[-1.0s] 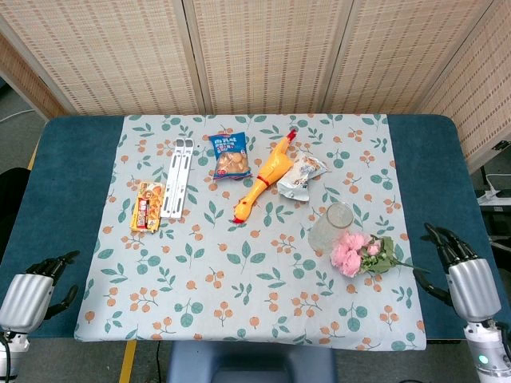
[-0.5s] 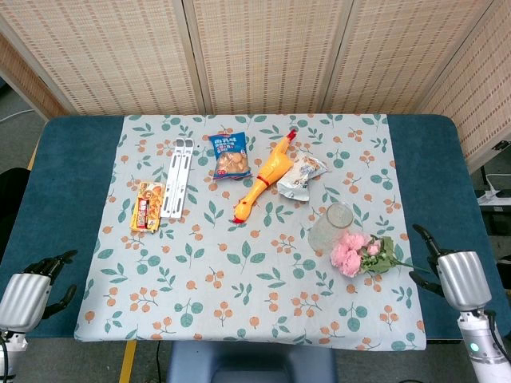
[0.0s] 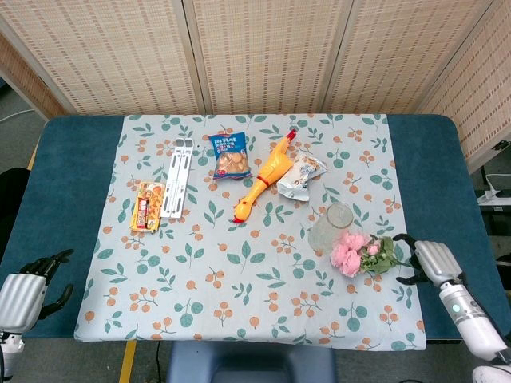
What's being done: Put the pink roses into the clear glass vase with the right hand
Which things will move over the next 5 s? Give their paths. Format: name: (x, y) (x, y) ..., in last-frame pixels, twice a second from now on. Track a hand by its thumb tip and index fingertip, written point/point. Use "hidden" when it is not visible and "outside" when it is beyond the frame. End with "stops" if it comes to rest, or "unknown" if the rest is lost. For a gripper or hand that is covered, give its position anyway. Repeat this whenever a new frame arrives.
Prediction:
pink rose bouquet: (364, 255) (358, 265) (375, 272) (362, 268) (335, 234) (329, 201) (335, 194) (334, 194) (327, 191) (319, 183) (323, 176)
right robot hand: (397, 278)/(393, 239) (374, 276)/(373, 247) (387, 287)/(389, 261) (379, 284)/(368, 253) (356, 251)/(339, 216) (347, 223)/(335, 187) (351, 219)/(340, 183) (348, 220)/(339, 185) (340, 217)/(332, 181) (333, 209)/(328, 172) (329, 200)/(330, 170)

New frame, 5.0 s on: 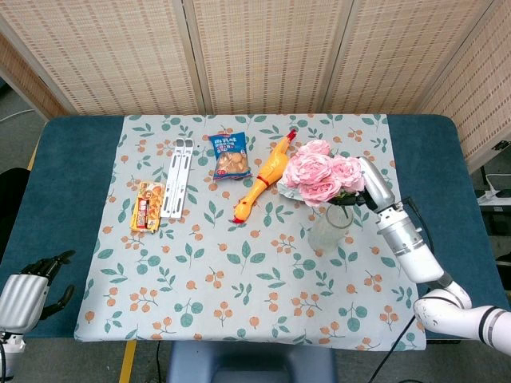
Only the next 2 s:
pink rose bouquet: (323, 176) (336, 191) (369, 209) (367, 237) (370, 239)
right robot hand: (329, 200)/(330, 170) (346, 217)/(343, 184) (385, 223)/(363, 160) (404, 237)/(380, 198) (412, 243)/(410, 189)

